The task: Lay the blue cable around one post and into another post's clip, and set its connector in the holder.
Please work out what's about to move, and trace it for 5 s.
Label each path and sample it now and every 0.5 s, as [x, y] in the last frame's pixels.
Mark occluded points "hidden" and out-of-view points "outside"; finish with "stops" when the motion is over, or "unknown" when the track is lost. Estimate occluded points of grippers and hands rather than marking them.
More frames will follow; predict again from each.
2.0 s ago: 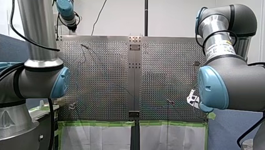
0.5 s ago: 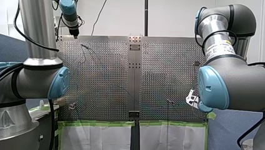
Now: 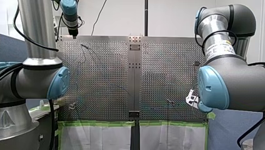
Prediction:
robot's left gripper: [74, 35] [75, 35] [75, 35] [76, 34] [83, 32] [92, 39] [100, 46] [108, 57] [116, 61] [123, 69] [131, 75]
robot's right gripper: [200, 103] [200, 103] [200, 103] [200, 103] [199, 103] [199, 103] [198, 103] [198, 103] [197, 105] [197, 104] [194, 104]

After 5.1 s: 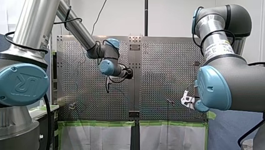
robot's left gripper: [133, 75] [135, 83] [137, 91] [141, 97] [144, 101] [143, 112] [141, 125] [142, 123] [143, 117] [144, 115] [144, 112]

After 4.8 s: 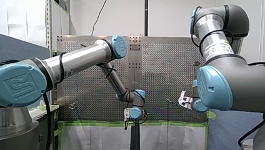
blue cable: [113, 87] [113, 87] [113, 87] [113, 87] [113, 87] [114, 87] [115, 86] [116, 85] [119, 82] [121, 81] [121, 81]
robot's left gripper: [144, 113] [144, 112] [144, 111] [144, 111] [144, 111] [145, 111] [145, 108] [149, 113] [159, 110] [161, 107] [161, 105]
robot's right gripper: [191, 104] [191, 104] [191, 104] [191, 104] [191, 104] [192, 104] [193, 105] [198, 105] [201, 103] [200, 101] [203, 101]

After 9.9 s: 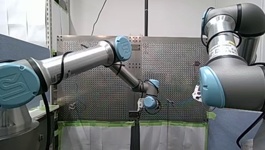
robot's left gripper: [157, 105] [156, 106] [156, 106] [160, 107] [161, 101] [165, 103] [167, 101] [166, 102] [166, 102] [165, 102] [162, 98]

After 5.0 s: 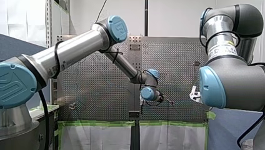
robot's left gripper: [162, 98] [159, 88] [156, 81] [152, 77] [146, 73] [138, 68] [132, 73] [124, 82] [120, 88] [121, 84] [118, 84]
robot's right gripper: [201, 98] [201, 99] [201, 98] [201, 98] [200, 99] [200, 98] [200, 99] [200, 99] [199, 99] [198, 98] [196, 95]

